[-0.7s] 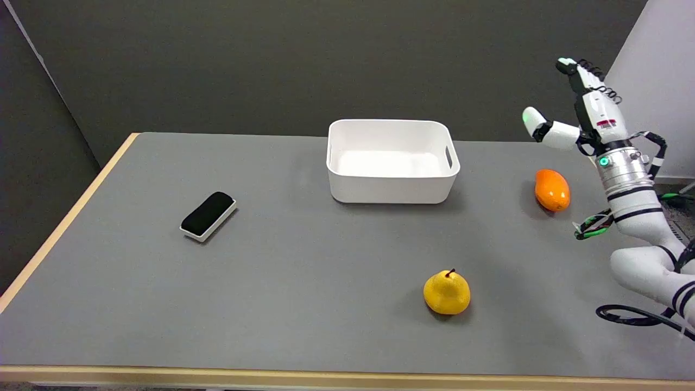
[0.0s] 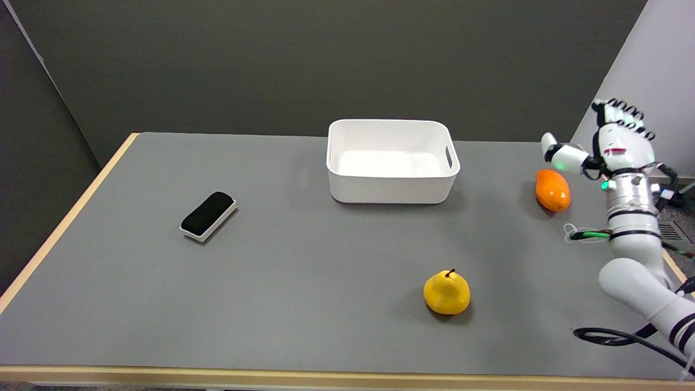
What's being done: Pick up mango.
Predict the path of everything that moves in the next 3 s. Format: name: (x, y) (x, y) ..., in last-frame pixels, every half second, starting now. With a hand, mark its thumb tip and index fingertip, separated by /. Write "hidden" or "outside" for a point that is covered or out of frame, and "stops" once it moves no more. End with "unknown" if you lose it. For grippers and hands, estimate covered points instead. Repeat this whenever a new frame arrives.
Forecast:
white five-fingered robot hand: (546, 137)/(595, 104) (516, 169)/(564, 146) (502, 171)/(549, 149) (507, 170)/(555, 149) (513, 181)/(558, 162) (510, 192)/(546, 169) (514, 201)/(536, 174)

